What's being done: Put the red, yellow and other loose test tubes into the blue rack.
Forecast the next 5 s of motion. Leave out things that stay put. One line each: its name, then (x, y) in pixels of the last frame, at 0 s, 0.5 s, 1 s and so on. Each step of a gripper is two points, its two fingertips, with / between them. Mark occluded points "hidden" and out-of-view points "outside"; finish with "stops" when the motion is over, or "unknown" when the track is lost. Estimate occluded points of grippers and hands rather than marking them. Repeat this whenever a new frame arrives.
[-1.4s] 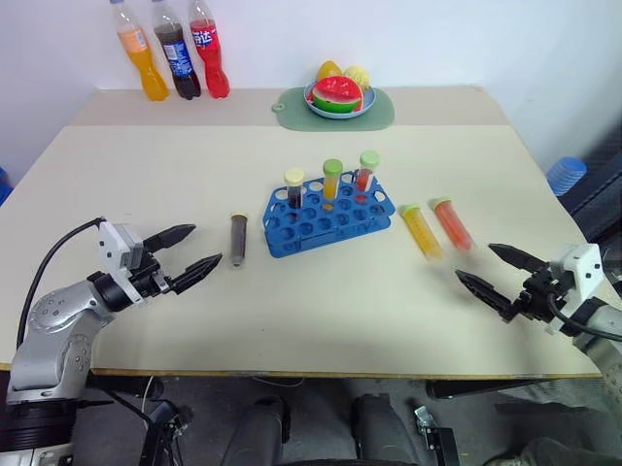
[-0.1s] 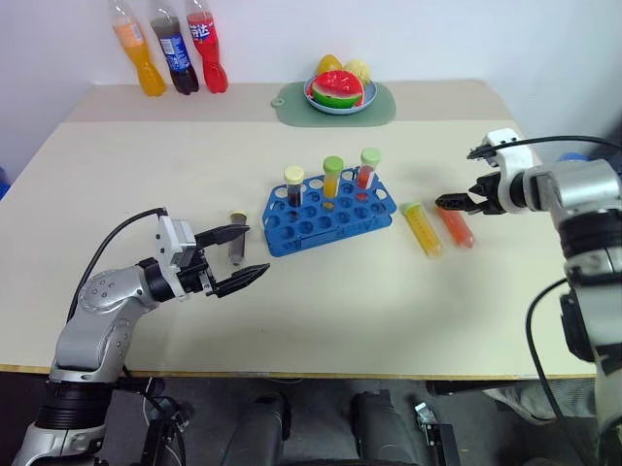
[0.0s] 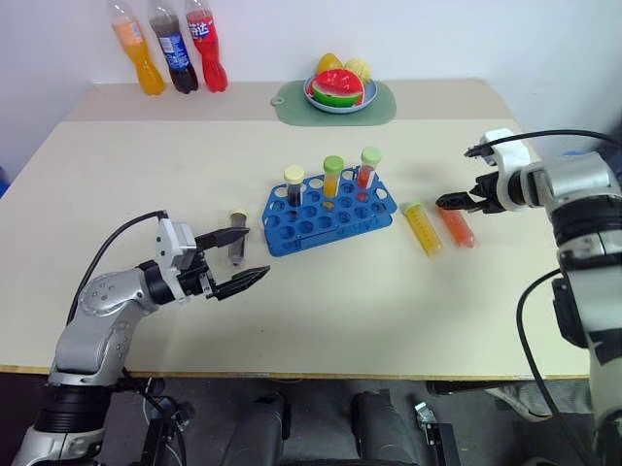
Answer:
red test tube with green cap: (455, 221) (440, 208) (426, 194) (388, 186) (376, 185) (364, 183) (368, 195) (369, 198) (371, 198) (370, 198) (381, 200)
yellow test tube with green cap: (423, 229) (419, 228) (415, 228) (413, 226) hidden hidden (411, 227) (410, 226) (415, 226) (423, 227) (424, 235)
left gripper: (250, 229)/(270, 267) (247, 234)/(269, 271) (245, 240)/(269, 274) (245, 238)/(270, 272) (242, 239)/(267, 272) (239, 240)/(264, 273) (242, 237)/(268, 270) (250, 238)/(275, 270) (256, 243)/(279, 276) stops
right gripper: (435, 202)/(441, 197) (424, 199)/(435, 191) (413, 196)/(428, 185) (376, 192)/(396, 181) (365, 190)/(384, 181) (353, 187)/(372, 181) (348, 201)/(380, 179) (400, 201)/(431, 179) (400, 215)/(407, 208) (406, 228)/(415, 218) (409, 241)/(420, 225)

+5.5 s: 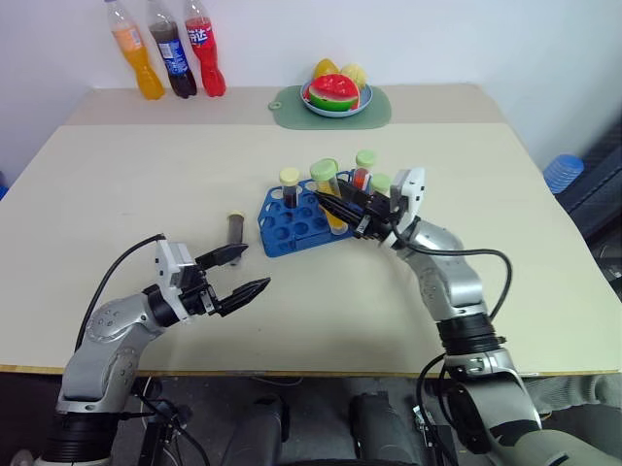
yellow test tube with green cap: (330, 196) (328, 193) (326, 191) (328, 210) (338, 208) (341, 208) (339, 208) (339, 207) (346, 208) stops
dark test tube with cream cap: (235, 239) (231, 240) (227, 241) (226, 241) (235, 238) (236, 238) (230, 239) (244, 228) (293, 197) (312, 203) (314, 211)
left gripper: (249, 246)/(271, 279) (247, 247)/(270, 280) (245, 249)/(268, 282) (240, 244)/(266, 272) (216, 213)/(224, 212) (235, 213)/(248, 226) (235, 219)/(244, 231) (247, 217)/(256, 227) (288, 188)/(306, 202) (304, 193)/(324, 206) (306, 203)/(326, 216)
right gripper: (314, 192)/(336, 180) (313, 187)/(335, 178) (311, 185)/(332, 178) (293, 224)/(337, 200) (367, 283)/(380, 241) (373, 285)/(382, 236) (374, 285)/(383, 235) (375, 281)/(386, 232) (381, 278)/(395, 232) (393, 277)/(409, 231) (396, 277)/(412, 233)

